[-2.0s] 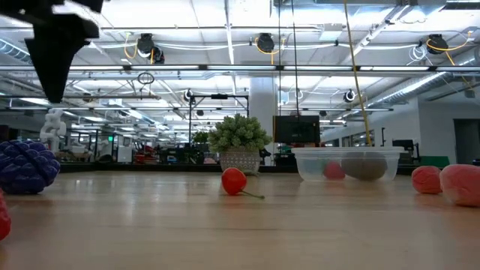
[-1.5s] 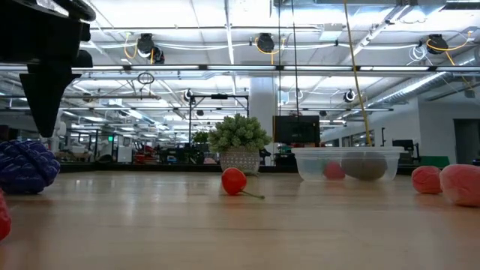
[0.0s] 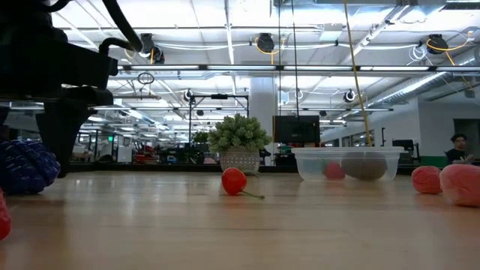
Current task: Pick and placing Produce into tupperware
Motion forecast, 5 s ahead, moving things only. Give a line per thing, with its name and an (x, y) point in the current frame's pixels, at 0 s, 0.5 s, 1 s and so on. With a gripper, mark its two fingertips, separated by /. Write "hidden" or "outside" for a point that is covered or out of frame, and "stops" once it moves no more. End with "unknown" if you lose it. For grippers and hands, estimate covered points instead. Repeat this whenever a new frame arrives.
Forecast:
purple grape bunch: (26, 167) (25, 167) (27, 163) (138, 78) (247, 49) (312, 55) (327, 90) (324, 113) (319, 123) (317, 132) (315, 137)
robot's left gripper: (58, 178)/outside (47, 181)/outside (50, 178)/outside (154, 98)/(129, 99) (274, 55)/(276, 51) (320, 57)/(330, 53) (330, 97)/(344, 94) (331, 118)/(345, 116) (323, 124)/(337, 123) (321, 138)/(335, 138) (319, 139)/(333, 139)

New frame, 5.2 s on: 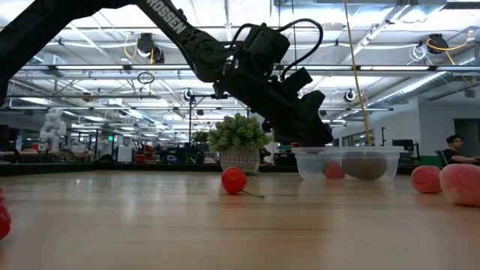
purple grape bunch: (314, 137) (315, 140) (319, 137) (317, 140) (318, 158) (319, 163) stops
robot's left gripper: (318, 140)/(332, 139) (319, 143)/(333, 142) (323, 140)/(336, 138) (322, 143)/(335, 141) (321, 144)/(335, 141) (316, 142)/(338, 137) (316, 79)/(336, 73) outside (172, 5)/outside (127, 37)/(108, 2) (101, 112)/(12, 43)
robot's right gripper: outside outside outside outside outside outside outside outside outside outside/(258, 11) outside/(248, 24)

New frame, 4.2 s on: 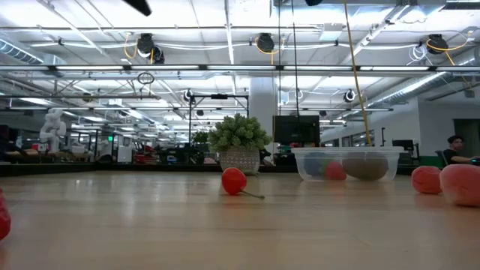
red strawberry with green leaves: (1, 214) (1, 214) (1, 214) (1, 214) (3, 203) (14, 194) (39, 189) (57, 187) (56, 185) (55, 170) (93, 170)
robot's left gripper: (152, 15)/outside (125, 61)/(96, 11) (74, 128)/outside outside (39, 216)/outside (65, 209)/outside (99, 202)/(36, 223) (88, 207)/(47, 221) (77, 209)/(49, 218) (79, 185)/(47, 193) (152, 171)/(138, 178)
robot's right gripper: outside outside/(254, 15) outside/(242, 33) outside/(235, 29) outside/(232, 19) outside/(230, 15) outside/(230, 14) outside/(230, 14) outside/(227, 5) outside outside

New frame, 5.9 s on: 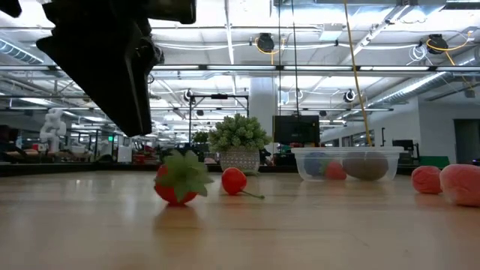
red strawberry with green leaves: (179, 178) (174, 180) (175, 180) (175, 180) (175, 180) (174, 180) (176, 180) (181, 180) (203, 161) (265, 76) (310, 18)
robot's left gripper: (145, 134)/(134, 135) (154, 126)/(129, 121) (166, 128)/(137, 128) (154, 147)/(98, 166) (188, 138)/(129, 161) (189, 169)/(118, 199) (211, 169)/(150, 199) (195, 178)/(154, 196) (209, 164)/(178, 181) (264, 78)/(244, 89) (310, 16)/(307, 11)

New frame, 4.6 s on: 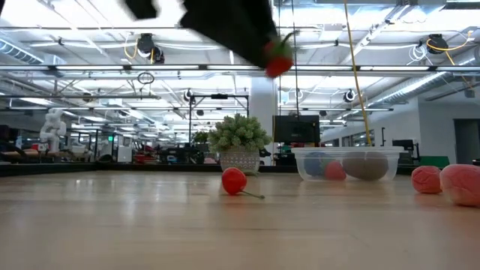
red strawberry with green leaves: (278, 57) (312, 15) (323, 8) (334, 38) (349, 95) (365, 110) (369, 132) (362, 130) (361, 130) (360, 152) (359, 164)
robot's left gripper: (277, 62)/(262, 70) (315, 8)/(313, 2) (314, 16)/(316, 7) (333, 46)/(337, 40) (343, 101)/(348, 96) (362, 110)/(368, 105) (366, 130)/(374, 125) (359, 131)/(367, 126) (358, 132)/(366, 127) (354, 133)/(368, 127) (299, 77)/(307, 72)

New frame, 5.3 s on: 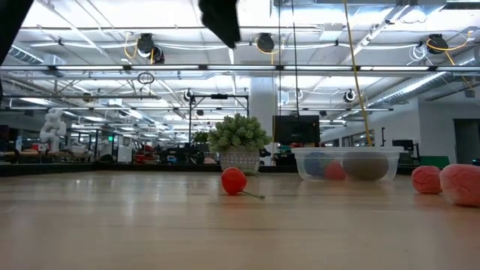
robot's left gripper: (236, 51)/(241, 45) (212, 28)/(213, 21) (195, 12)/(196, 5) (184, 4)/outside (186, 1)/outside outside outside stops
robot's right gripper: outside outside (268, 71)/(263, 101) (331, 141)/(322, 153) (411, 154)/(388, 164) (449, 216)/(423, 211) (434, 210)/(413, 208) (410, 202)/(394, 203) (418, 205)/(403, 204) (423, 205)/(409, 205) (426, 205)/(414, 206)

